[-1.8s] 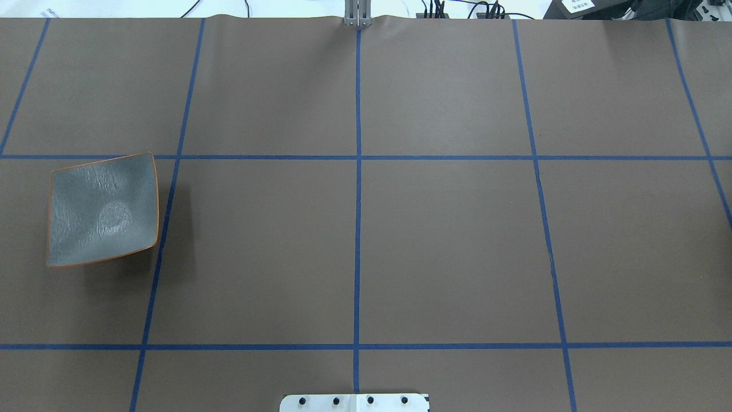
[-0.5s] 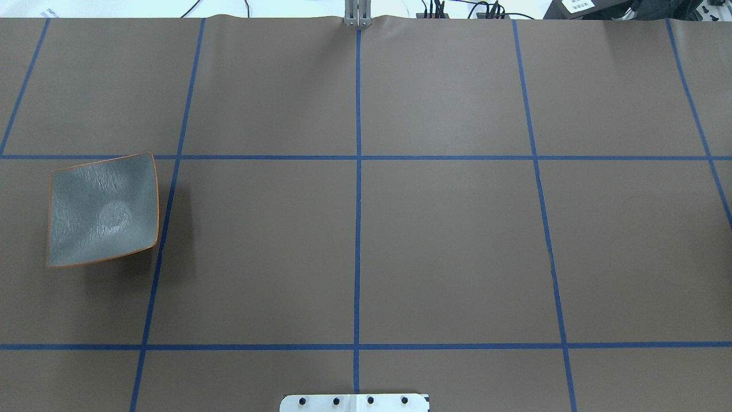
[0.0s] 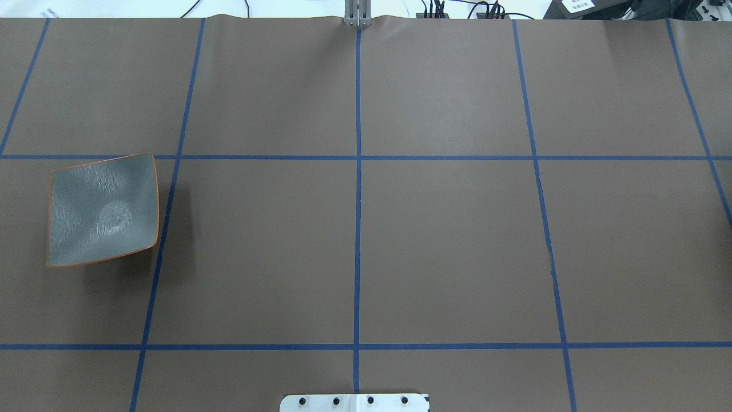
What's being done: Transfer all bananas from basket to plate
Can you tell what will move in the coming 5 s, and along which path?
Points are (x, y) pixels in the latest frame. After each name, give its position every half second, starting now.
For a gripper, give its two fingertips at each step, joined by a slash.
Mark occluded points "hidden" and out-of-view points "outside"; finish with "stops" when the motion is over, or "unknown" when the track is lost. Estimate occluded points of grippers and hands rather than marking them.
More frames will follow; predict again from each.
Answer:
yellow banana with hooked stem: hidden hidden hidden (729, 59) (615, 96) (510, 129) (436, 152) (391, 167) (378, 166) (365, 165) (356, 165)
robot's left gripper: outside outside outside outside outside (102, 83)/(145, 65) (202, 108)/(245, 81) (246, 133)/(287, 104) (274, 151)/(315, 124) (310, 167)/(351, 141) (320, 174)/(362, 148)
robot's right gripper: outside outside outside (730, 61)/outside (590, 78)/(610, 82) (498, 96)/(518, 103) (419, 122)/(439, 130) (376, 127)/(396, 137) (359, 124)/(379, 134) (349, 120)/(369, 132) (345, 117)/(365, 130)

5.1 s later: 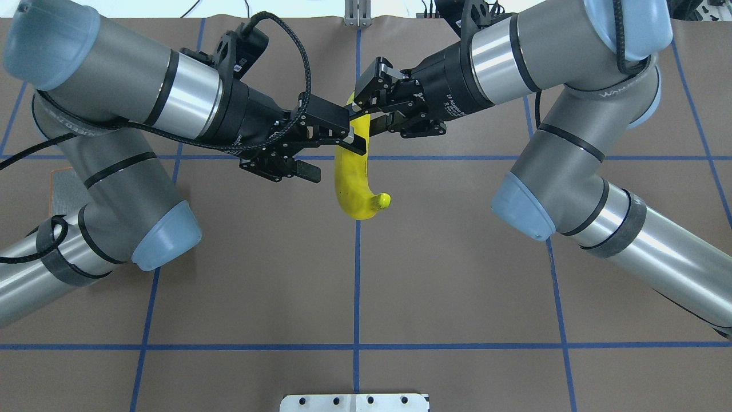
yellow banana with hooked stem: (356, 165) (356, 165) (359, 165) (363, 165) (353, 164) (292, 157) (230, 150) (129, 138) (78, 152) (79, 176) (94, 195)
robot's left gripper: (322, 174)/(363, 149) (338, 177)/(381, 151) (351, 174)/(379, 157) (358, 172)/(374, 162) (356, 173)/(372, 163) (333, 172)/(348, 162) (233, 162)/(245, 149) (126, 149)/(137, 137) (80, 161)/(92, 154) (79, 184)/(91, 178) (94, 203)/(107, 198)
robot's right gripper: (345, 117)/(364, 129) (344, 116)/(363, 129) (346, 116)/(365, 129) (346, 114)/(364, 127) (341, 97)/(380, 128) (377, 72)/(415, 108) (476, 75)/(509, 103) (541, 93)/(573, 109) (569, 100)/(601, 112) (577, 102)/(609, 114) (578, 102)/(610, 113)

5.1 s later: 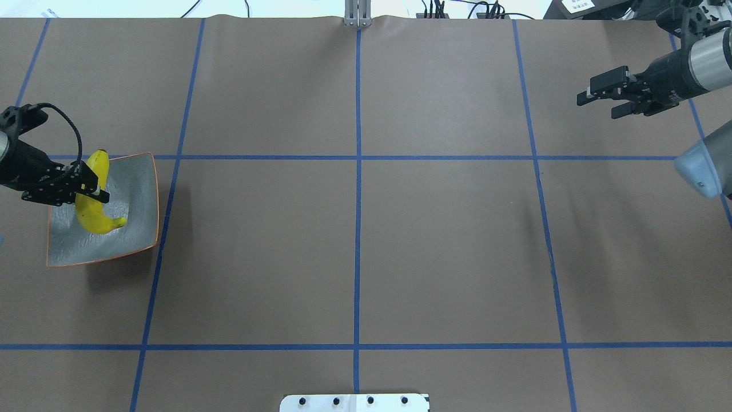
yellow banana with hooked stem: (96, 198) (104, 212) stops
robot's left gripper: (95, 205)/(108, 200) (78, 201)/(108, 188) (28, 158)/(61, 142) outside/(6, 106) outside outside outside outside outside stops
robot's right gripper: (579, 102)/(611, 113) (585, 97)/(618, 108) (644, 85)/(678, 88) (727, 118)/outside outside outside outside outside outside outside outside

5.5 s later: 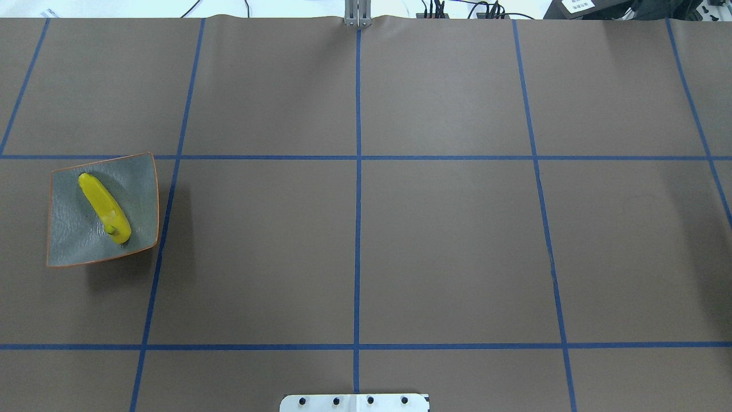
yellow banana with tapered stem: hidden hidden hidden hidden (640, 94) (503, 120) (392, 142) (361, 143) (330, 144) stops
robot's left gripper: outside outside outside outside/(11, 72) (88, 89)/(126, 75) (179, 114)/(217, 92) (227, 130)/(267, 103) (256, 138)/(296, 109) (261, 135)/(300, 107) (267, 134)/(305, 104) (278, 133)/(314, 100)
robot's right gripper: outside outside outside outside (602, 70)/(624, 70) (479, 92)/(500, 96) (390, 104)/(407, 114) (354, 112)/(369, 125) (341, 107)/(357, 121) stops

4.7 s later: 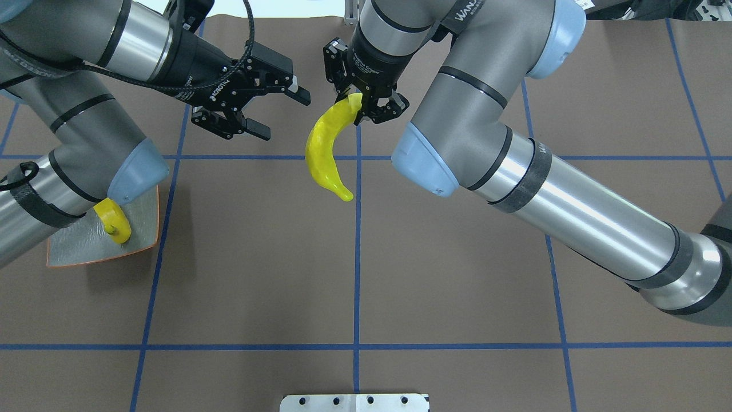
yellow banana with tapered stem: (327, 145) (322, 143) (319, 140) (319, 141) (321, 142) (324, 142) (327, 143) (328, 144) (328, 145) (310, 144) (288, 142)
robot's left gripper: (271, 133)/(308, 102) (280, 134)/(316, 100) (288, 140)/(324, 104) (304, 168)/(342, 131) (310, 177)/(343, 145) (314, 171)/(342, 145) (321, 168)/(343, 146) (325, 166)/(342, 149) (324, 166)/(340, 150) (320, 166)/(336, 150) (248, 155)/(260, 138)
robot's right gripper: (341, 106)/(358, 121) (335, 103)/(352, 119) (331, 99)/(349, 115) (331, 99)/(348, 115) (332, 99)/(349, 115) (336, 99)/(353, 115) (337, 99)/(355, 116) (338, 101)/(356, 117) (328, 88)/(362, 121) (333, 69)/(376, 112) (424, 31)/(461, 74)

